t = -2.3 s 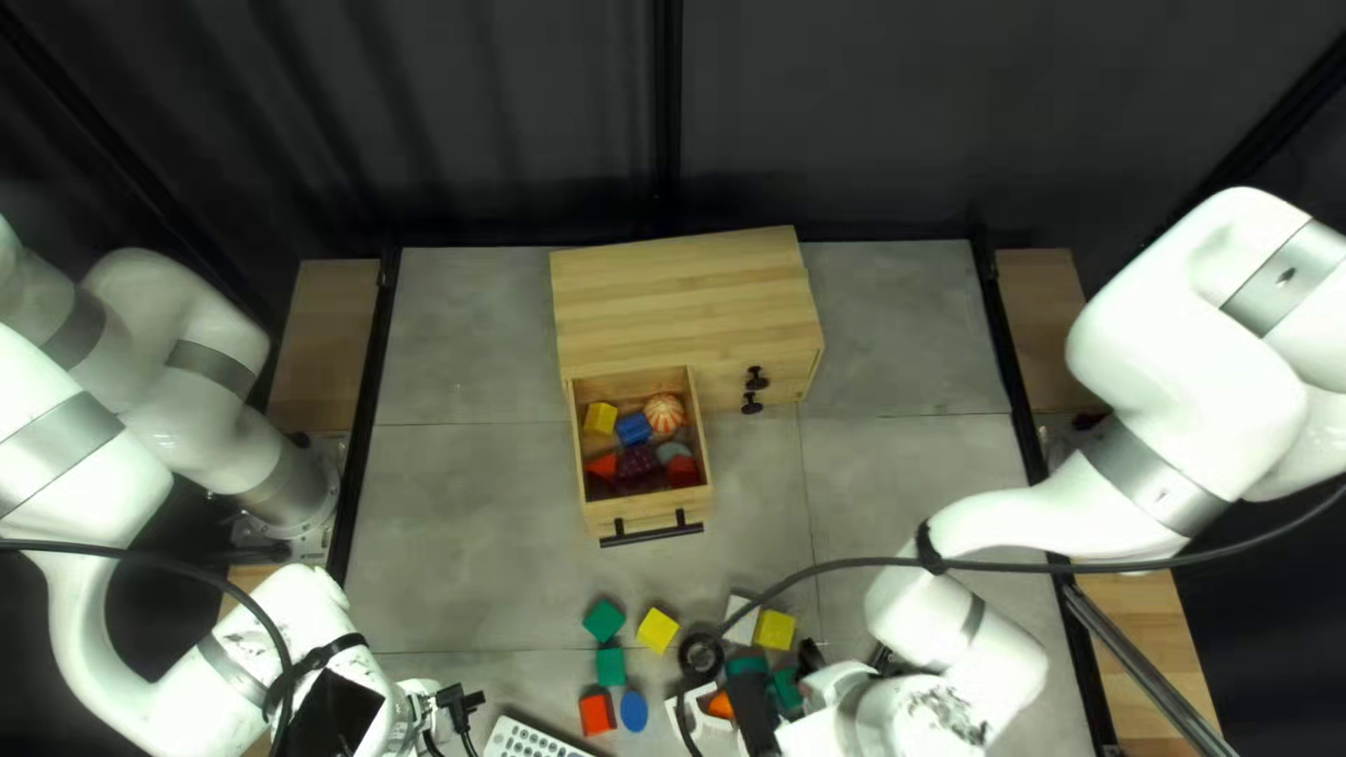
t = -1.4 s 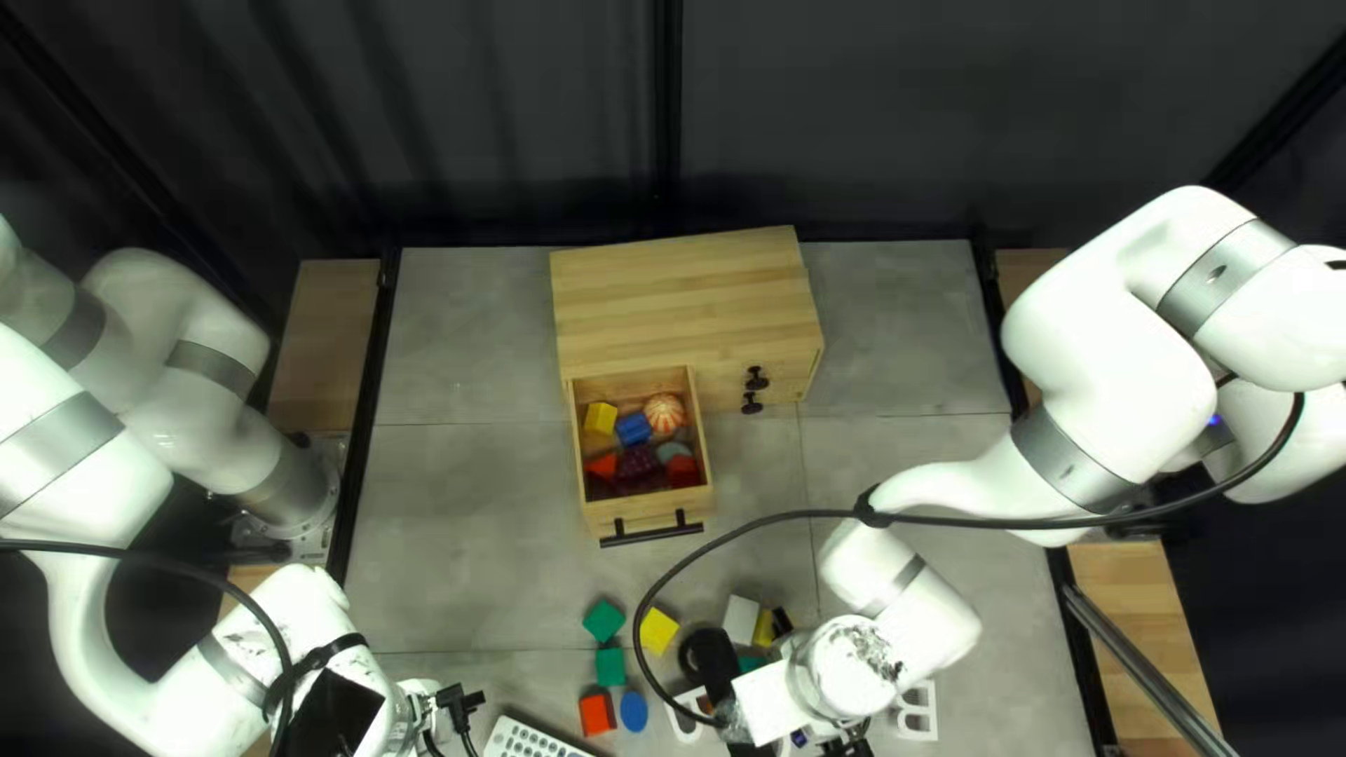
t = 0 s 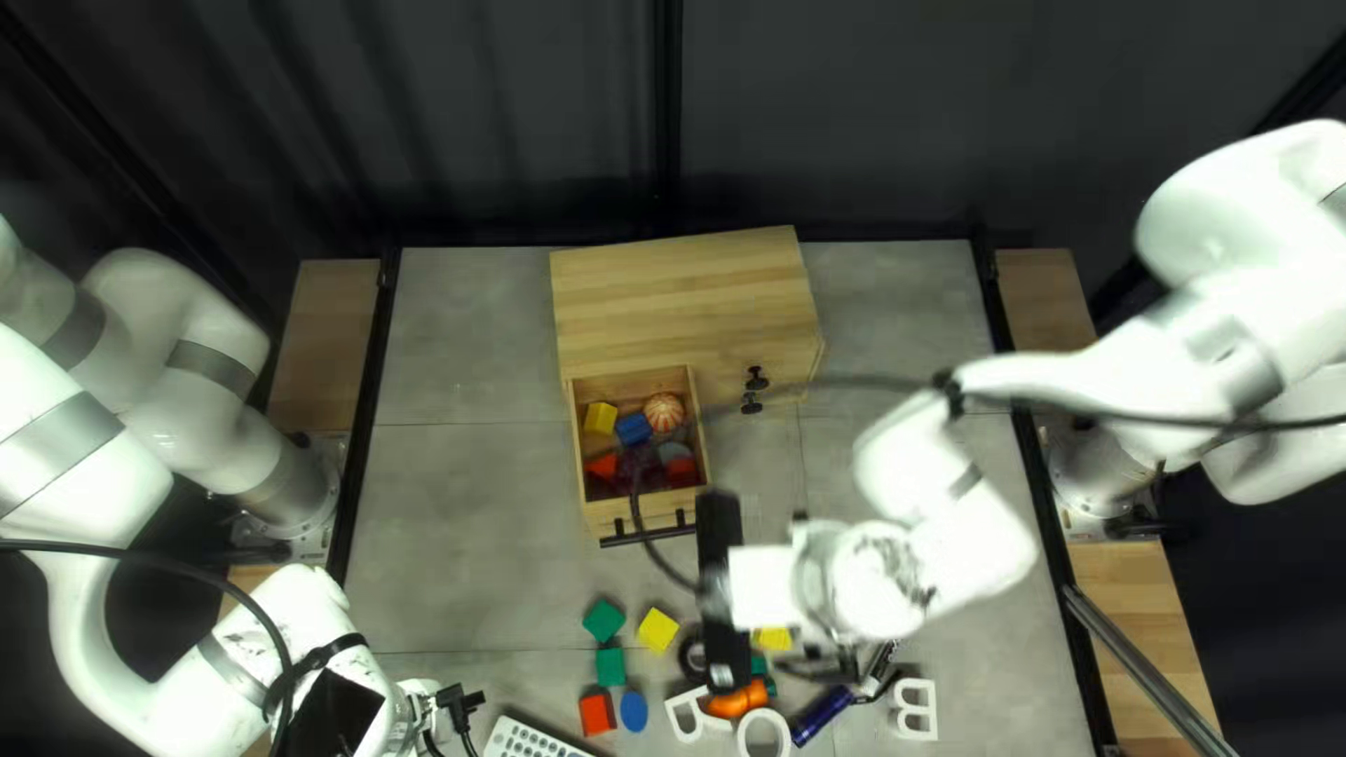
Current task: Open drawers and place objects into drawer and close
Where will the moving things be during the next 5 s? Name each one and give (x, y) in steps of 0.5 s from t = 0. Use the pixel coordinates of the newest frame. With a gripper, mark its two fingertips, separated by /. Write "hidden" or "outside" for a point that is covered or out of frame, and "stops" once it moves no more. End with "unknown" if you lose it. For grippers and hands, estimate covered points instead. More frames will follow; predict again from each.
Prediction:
right gripper: (787, 551)/(791, 620) (776, 550)/(765, 615) (764, 548)/(740, 611) (753, 547)/(714, 606) (784, 583)/(739, 637) (805, 606)/(758, 658) (803, 603)/(761, 657) (800, 600)/(764, 656) (788, 607)/(768, 652) (780, 606)/(767, 646) (775, 588)/(762, 627)

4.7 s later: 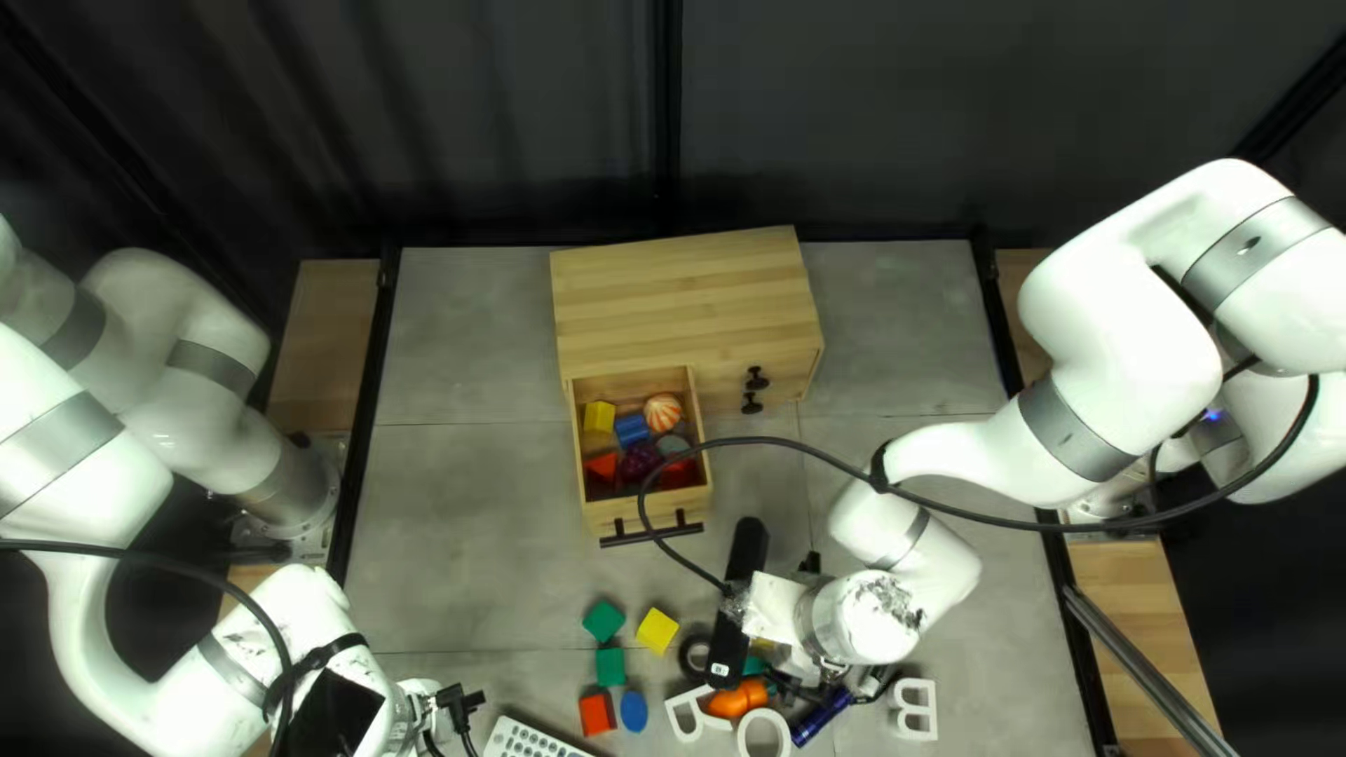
right gripper: (778, 603)/(765, 643) (773, 575)/(759, 615) (768, 546)/(752, 586) (758, 517)/(741, 557) (728, 482)/(710, 522) (722, 485)/(713, 530) (792, 607)/(822, 669) (795, 630)/(836, 687) (778, 652)/(833, 698) (738, 628)/(802, 652) (712, 610)/(779, 628)

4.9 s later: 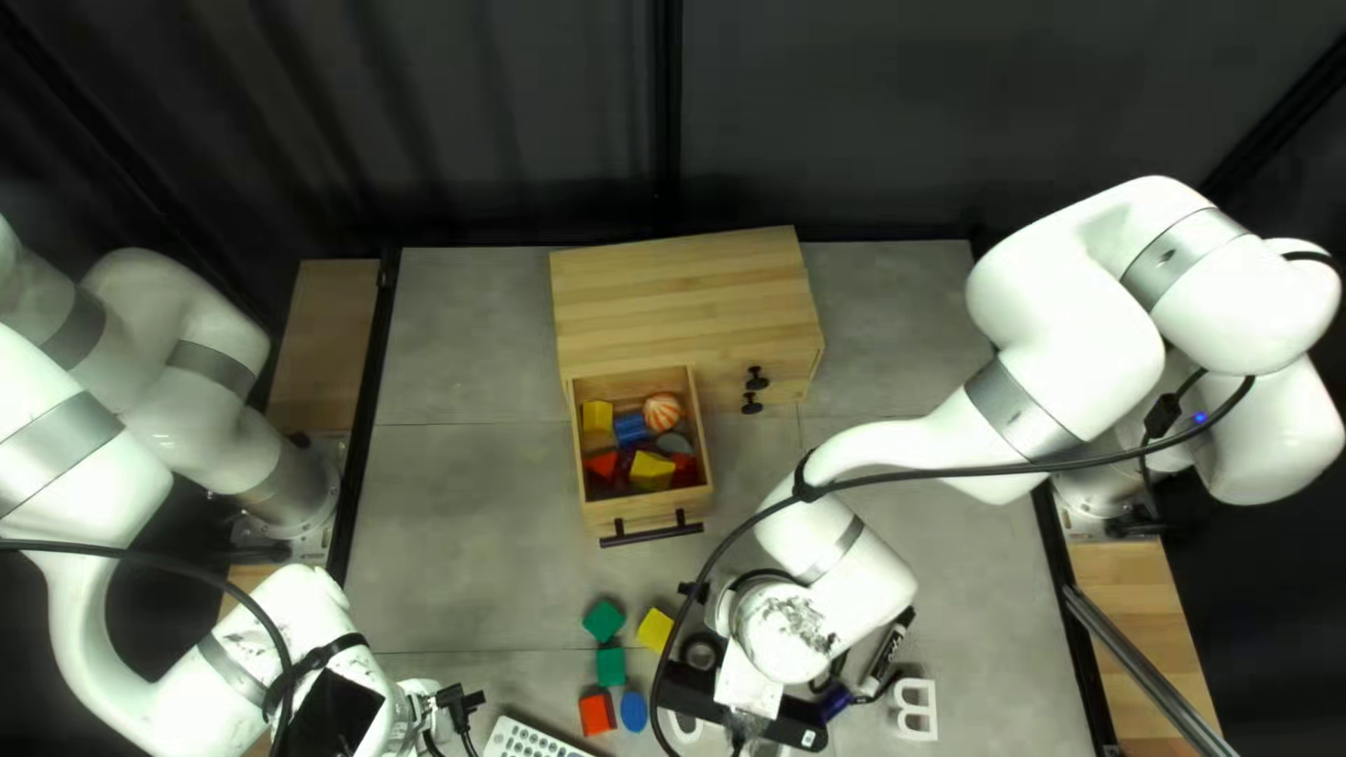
right gripper: (713, 610)/(780, 629) (707, 610)/(774, 627) (705, 612)/(770, 625) (719, 614)/(755, 622) (719, 612)/(755, 620) (708, 561)/(740, 581) (700, 456)/(721, 488) (642, 402)/(665, 464) (694, 473)/(713, 540) (739, 560)/(744, 629) (748, 573)/(737, 640)

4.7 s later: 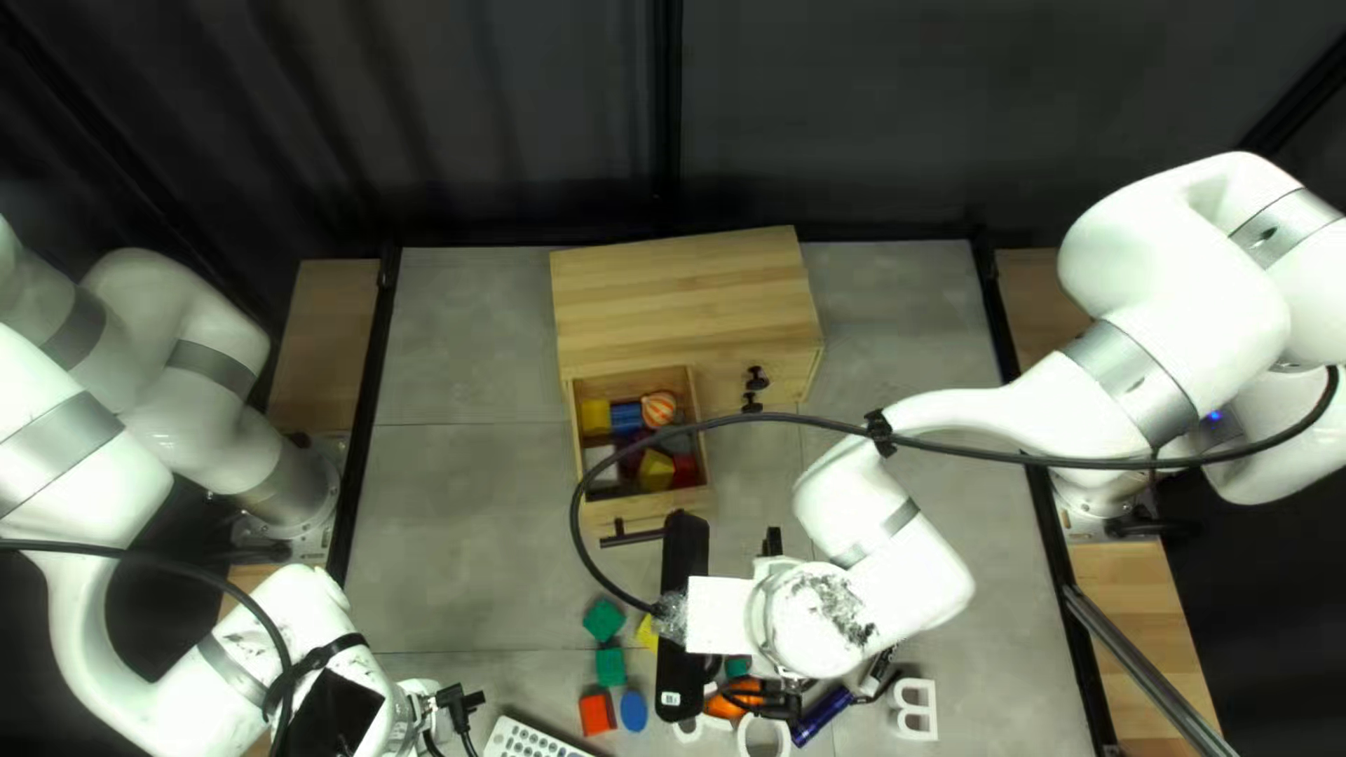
right gripper: (751, 576)/(749, 646) (746, 570)/(727, 635) (737, 568)/(702, 629) (702, 588)/(658, 643) (683, 599)/(641, 653) (669, 613)/(643, 646) (684, 600)/(659, 631) (700, 585)/(674, 616) (705, 541)/(675, 576) (702, 474)/(665, 515) (698, 408)/(654, 454)

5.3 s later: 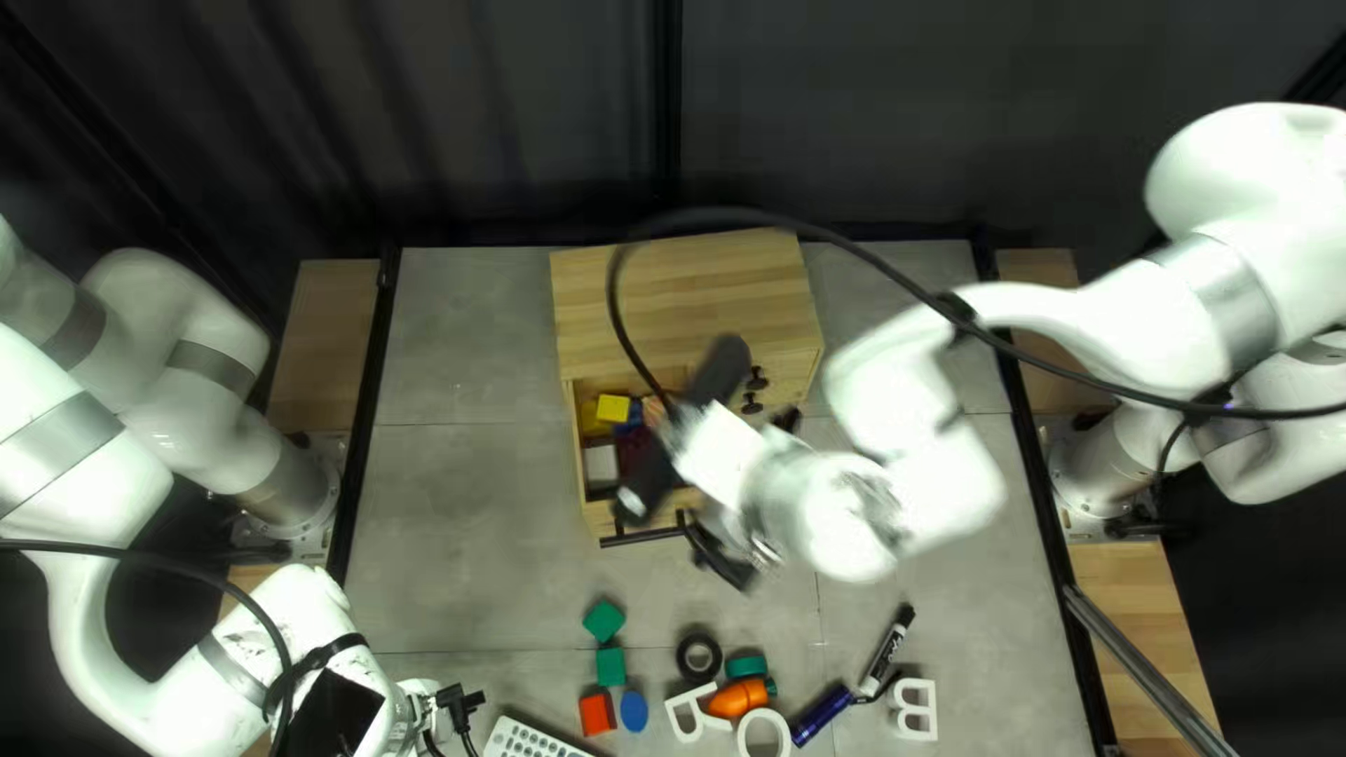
right gripper: (768, 463)/(723, 519) (851, 604)/(849, 679) (858, 713)/(898, 755) (818, 695)/(865, 733) (778, 677)/(832, 711) (740, 663)/(799, 692) (704, 666)/(769, 683) (682, 662)/(749, 672) (674, 656)/(735, 661) (679, 652)/(723, 657) (677, 630)/(721, 639)

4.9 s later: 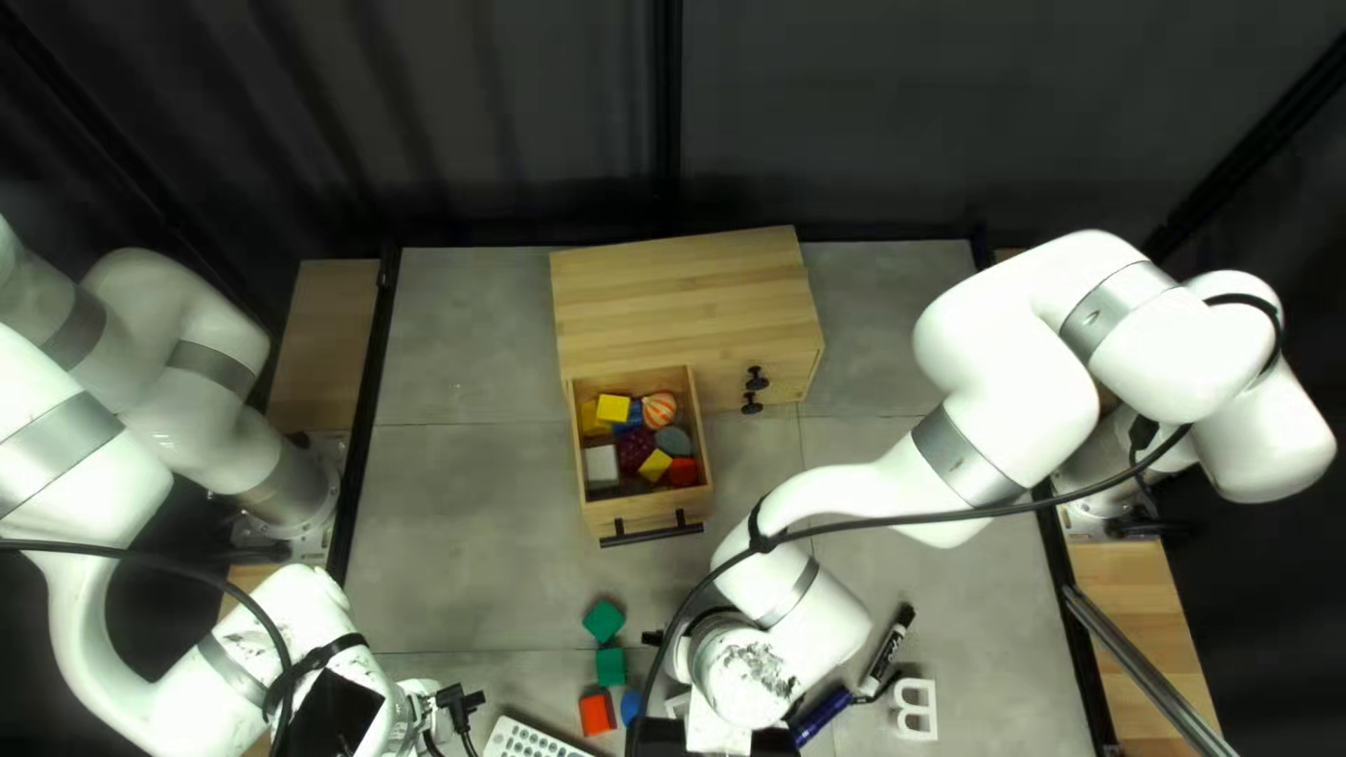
right gripper: (679, 646)/(723, 652) (677, 572)/(717, 592) (697, 499)/(730, 530) (717, 526)/(749, 559) (726, 588)/(761, 615) (706, 653)/(748, 669) (700, 660)/(744, 668) (691, 660)/(735, 666) (685, 659)/(734, 665) (679, 653)/(741, 661) (677, 629)/(742, 641)

